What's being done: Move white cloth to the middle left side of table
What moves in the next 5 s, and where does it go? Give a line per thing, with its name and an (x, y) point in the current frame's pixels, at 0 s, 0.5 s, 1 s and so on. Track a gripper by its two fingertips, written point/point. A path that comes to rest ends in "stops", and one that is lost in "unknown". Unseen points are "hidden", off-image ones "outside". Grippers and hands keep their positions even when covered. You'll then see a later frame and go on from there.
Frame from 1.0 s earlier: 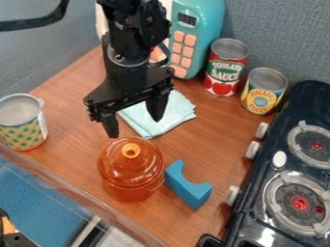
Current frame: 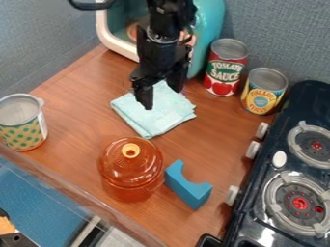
pale blue folded cloth: (154, 109) (154, 109) (154, 109) (140, 105) (118, 97) (81, 89) (74, 88) stops
black robot gripper: (148, 109)/(178, 92) (145, 110)/(170, 93) (142, 117)/(163, 101) (129, 118)/(148, 102) (107, 109)/(124, 93) (72, 102)/(86, 83) (66, 99)/(79, 80) (61, 75)/(74, 55) (55, 63)/(69, 43) stops

